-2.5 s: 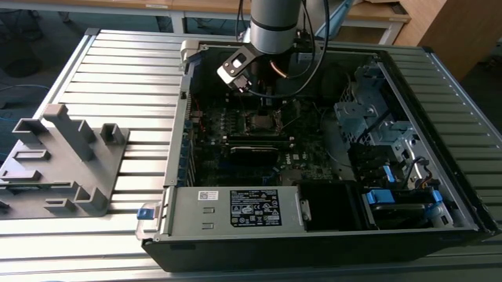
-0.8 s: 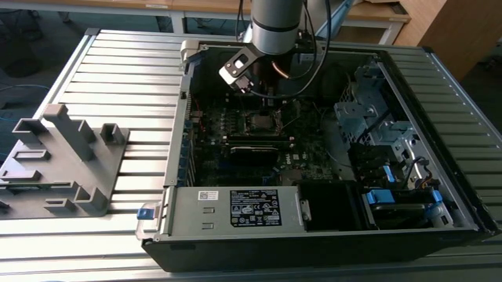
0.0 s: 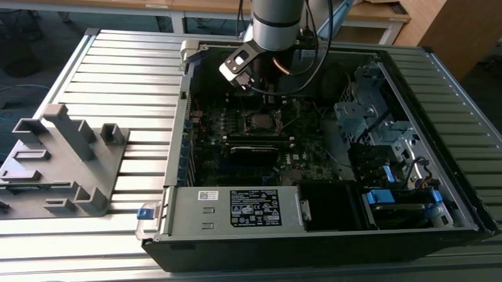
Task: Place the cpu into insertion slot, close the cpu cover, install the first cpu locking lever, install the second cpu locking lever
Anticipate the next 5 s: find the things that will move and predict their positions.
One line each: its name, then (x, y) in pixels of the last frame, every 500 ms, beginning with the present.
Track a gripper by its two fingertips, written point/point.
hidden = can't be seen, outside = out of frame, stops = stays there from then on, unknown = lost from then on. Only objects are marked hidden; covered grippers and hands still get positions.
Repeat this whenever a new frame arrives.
gripper: (265, 113)/(265, 113) (265, 110)/(265, 110) (266, 108)/(265, 108) (266, 106)/(266, 106) (266, 106)/(266, 106) (266, 106)/(266, 105) (267, 106)/(267, 105) stops

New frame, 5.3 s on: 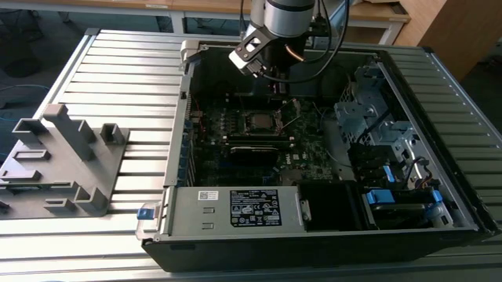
gripper: (273, 106)/(273, 106) (276, 106)/(276, 106) (276, 105)/(276, 105) (277, 103)/(277, 103) (277, 103)/(277, 102) (278, 103)/(278, 102) (281, 103)/(281, 103) (284, 103)/(284, 103) (287, 103)/(287, 103) (293, 103)/(292, 103) (298, 103)/(298, 103)

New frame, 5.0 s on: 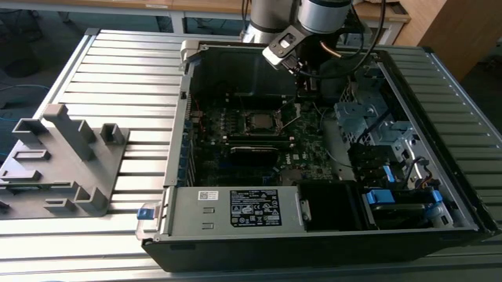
gripper: (298, 103)/(298, 103) (303, 103)/(303, 103) (307, 103)/(307, 103) (309, 103)/(308, 103) (309, 104)/(308, 104) (308, 106)/(308, 106) (308, 108)/(308, 108) stops

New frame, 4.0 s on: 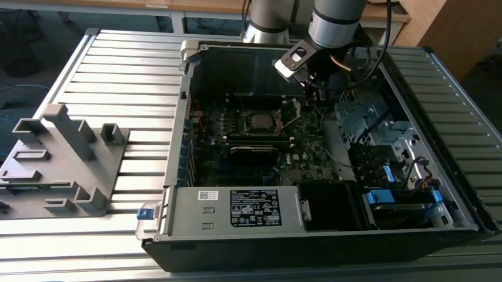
metal CPU socket cover: (289, 113) (289, 113) (289, 113) (289, 113) (288, 112) (287, 112) (285, 111) (284, 111) (283, 110) (281, 110) (277, 110)
gripper: (307, 111)/(306, 111) (307, 111)/(306, 111) (307, 111)/(306, 111) (306, 111)/(306, 111) (302, 111)/(302, 111) (299, 111)/(299, 111) (298, 111)/(298, 111) (296, 111)/(296, 111) (293, 111)/(293, 111) (289, 111)/(289, 111) (286, 111)/(286, 111)

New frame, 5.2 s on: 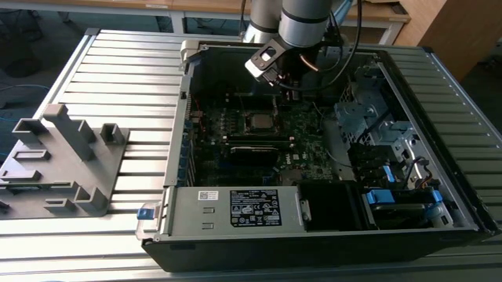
metal CPU socket cover: (276, 110) (271, 114) (265, 119) (262, 121) stops

